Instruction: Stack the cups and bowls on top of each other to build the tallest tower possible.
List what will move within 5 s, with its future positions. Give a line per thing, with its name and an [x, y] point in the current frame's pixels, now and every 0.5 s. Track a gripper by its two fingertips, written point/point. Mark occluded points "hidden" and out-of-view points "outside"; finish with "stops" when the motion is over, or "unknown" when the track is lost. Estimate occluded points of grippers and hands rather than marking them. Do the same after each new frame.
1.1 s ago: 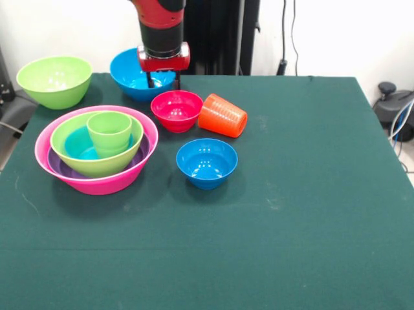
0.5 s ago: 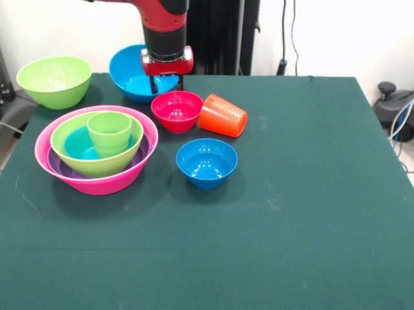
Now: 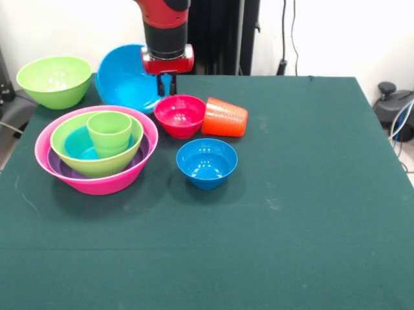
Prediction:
large blue bowl: [134, 79] [130, 78] [129, 80] [135, 77] [144, 63] [155, 44] [177, 38] [196, 44] [217, 59] [224, 62] [234, 64]
gripper: [172, 95]/[168, 95] [166, 93]/[164, 93] [167, 90]/[167, 90] [174, 82]/[174, 82] [179, 69]/[179, 69] [191, 51]/[191, 51] [214, 48]/[214, 48] [228, 58]/[228, 58] [245, 70]/[245, 70] [258, 75]/[258, 75] [271, 80]/[255, 75]

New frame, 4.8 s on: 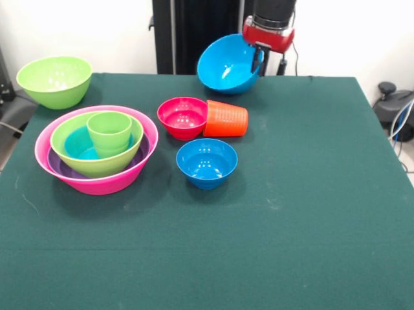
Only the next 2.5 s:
large blue bowl: [230, 64] [238, 64] [237, 63] [229, 62] [225, 60] [221, 59]
gripper: [262, 76]/[257, 75] [271, 86]/[255, 81] [265, 90]/[250, 86] [241, 74]/[226, 69] [233, 66]/[217, 61] [228, 63]/[228, 63]

